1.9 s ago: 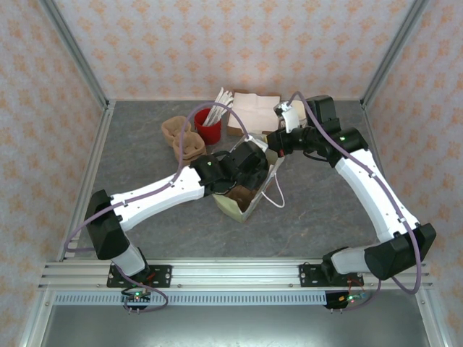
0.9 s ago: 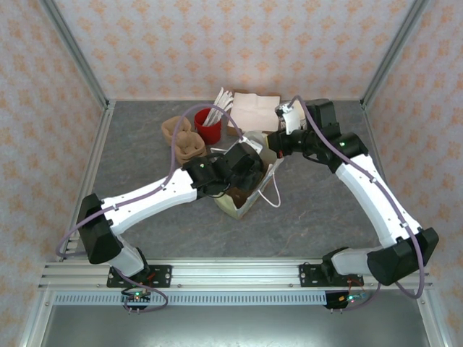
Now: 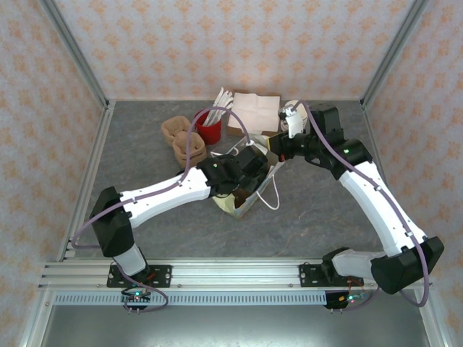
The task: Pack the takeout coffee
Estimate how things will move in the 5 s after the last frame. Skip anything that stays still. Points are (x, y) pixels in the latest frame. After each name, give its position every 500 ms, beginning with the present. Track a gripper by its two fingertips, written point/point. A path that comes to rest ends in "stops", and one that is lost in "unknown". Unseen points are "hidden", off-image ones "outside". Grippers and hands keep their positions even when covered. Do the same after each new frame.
left gripper: (245, 171)/(263, 184) (245, 169)/(262, 183) (244, 168)/(262, 182) (244, 168)/(261, 181) (245, 167)/(262, 181) (242, 166)/(260, 179) (242, 165)/(260, 179) (242, 164)/(260, 178) (243, 163)/(260, 177) (244, 162)/(260, 175) (244, 157)/(261, 171)

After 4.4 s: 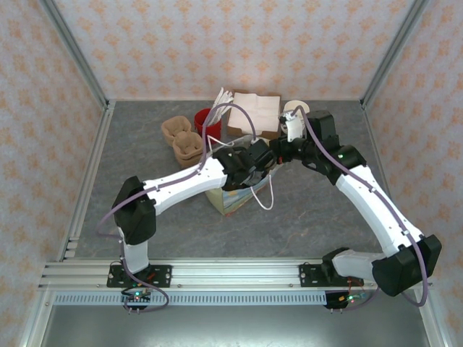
paper bag with white handles: (239, 176) (241, 173) (242, 170) (243, 168) (243, 168) (244, 167) (248, 166) (249, 166) stops
left gripper: (244, 163)/(260, 176) (244, 158)/(261, 172) (245, 154)/(261, 167) (245, 149)/(261, 162) (245, 149)/(261, 162) (246, 148)/(262, 161) (247, 145)/(267, 161) (247, 143)/(268, 161) (249, 141)/(268, 158) (256, 136)/(265, 153) (246, 118)/(246, 137)
right gripper: (269, 145)/(271, 147) (273, 145)/(274, 148) (276, 146)/(277, 149) (279, 147)/(280, 150) (280, 148)/(281, 151) (280, 149)/(281, 152) (279, 147)/(280, 150) (276, 135)/(277, 140) (273, 136)/(273, 141) stops

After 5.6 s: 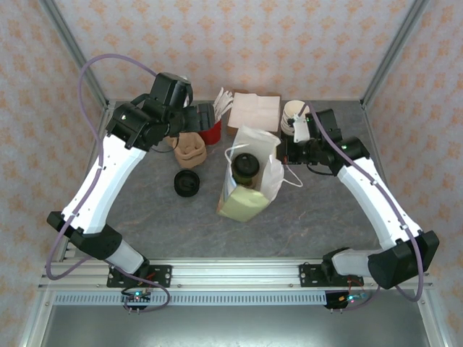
paper bag with white handles: (250, 174) (254, 180) (253, 187) stops
green coffee cup with black lid: (245, 170) (252, 175) (251, 182) stops
brown pulp cup carrier: (244, 184) (251, 190) (252, 197) stops
white wrapped straw: (216, 111) (216, 111) (216, 111) (216, 111) (216, 111) (216, 111) (216, 111) (214, 108) (211, 105) (223, 129) hidden
left gripper: (213, 108)/(213, 126) (219, 107)/(220, 125) (220, 100)/(222, 118) (217, 104)/(219, 121) (215, 108)/(216, 124) (213, 108)/(214, 123) (213, 112)/(214, 119) (210, 111)/(211, 114) (205, 105)/(206, 108) (211, 130)/(212, 133) (222, 156)/(223, 159)
right gripper: (277, 150)/(278, 153) (276, 154)/(276, 157) (271, 145)/(271, 155) (273, 126)/(273, 138) (275, 107)/(275, 121) (275, 102)/(275, 117) (275, 103)/(275, 118) (274, 92)/(273, 107) (271, 72)/(269, 87) (261, 89)/(259, 105) (252, 98)/(251, 113)

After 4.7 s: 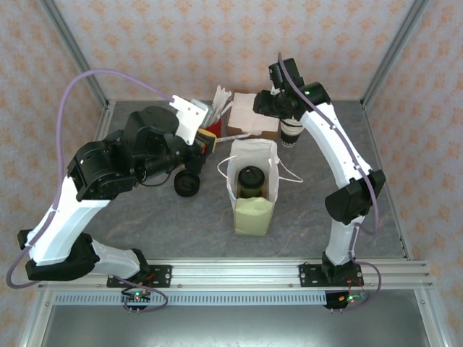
paper bag with white handles: (253, 187) (253, 187) (253, 187) (253, 187) (253, 187) (250, 184) (244, 180) (238, 176) (229, 173) (219, 173) (209, 179)
green coffee cup with black lid: (251, 182) (251, 182) (251, 182) (251, 182) (251, 182) (247, 180) (241, 176) (235, 172) (226, 169) (215, 169) (204, 176)
brown pulp cup carrier: (252, 197) (252, 197) (252, 197) (252, 197) (252, 197) (249, 194) (243, 190) (238, 186) (229, 183) (218, 184) (208, 190)
stack of black lids: (187, 183) (187, 183) (187, 183) (187, 183) (187, 183) (187, 183) (187, 183) (187, 183) (187, 183) (185, 184) (177, 187)
left gripper: (213, 140)/(215, 143) (227, 166)/(229, 169) (239, 186)/(240, 189) (238, 183)/(240, 186) (238, 180)/(240, 183) (234, 177)/(236, 179) (227, 173)/(229, 176) (220, 170)/(223, 173) (212, 167)/(214, 170) (204, 162)/(206, 168) (209, 150)/(207, 167)
right gripper: (257, 96)/(255, 112) (249, 99)/(248, 114) (242, 101)/(242, 116) (242, 102)/(242, 117) (241, 102)/(242, 118) (241, 102)/(242, 118) (241, 102)/(242, 117) (241, 101)/(242, 117) (241, 105)/(245, 121) (240, 109)/(249, 125) (241, 111)/(252, 128)

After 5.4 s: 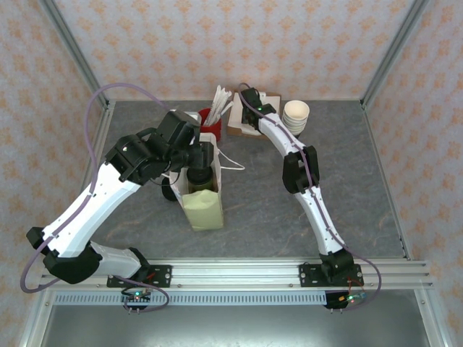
white napkin: (255, 113) (255, 113) (255, 113) (254, 95) (249, 76) (229, 100) (200, 113) (186, 134) (184, 157) (190, 164) (195, 164)
left gripper: (211, 147)/(208, 166) (207, 143)/(204, 164) (204, 142)/(202, 163) (199, 145)/(196, 167) (188, 149)/(185, 173) (171, 152)/(169, 176) (157, 154)/(158, 179) (153, 155)/(155, 179) (155, 155)/(157, 178) stops
right gripper: (244, 114)/(254, 129) (245, 116)/(253, 128) (246, 120)/(251, 125) (249, 102)/(251, 104) (249, 80)/(252, 83) (242, 100)/(243, 103) (215, 114)/(217, 118) (201, 135)/(202, 138) (196, 157)/(198, 160) (198, 168)/(199, 171) (195, 158)/(199, 168)

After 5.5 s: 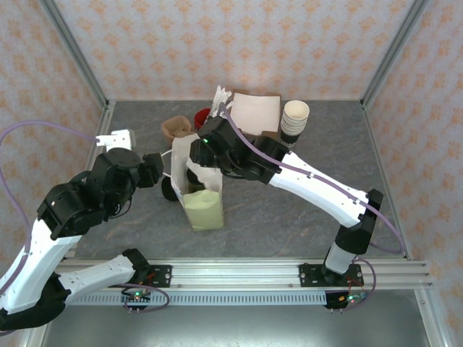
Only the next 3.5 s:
left gripper: (158, 155)/(159, 178) (160, 155)/(161, 178) (109, 157)/(137, 153) (85, 163)/(130, 143) (109, 169)/(148, 155) (118, 166)/(155, 156) (129, 168)/(165, 163) (129, 168)/(165, 163)
right gripper: (192, 148)/(199, 164) (192, 145)/(197, 162) (265, 135)/(290, 150) (320, 141)/(361, 155) (318, 162)/(358, 175) (314, 161)/(352, 174) stops

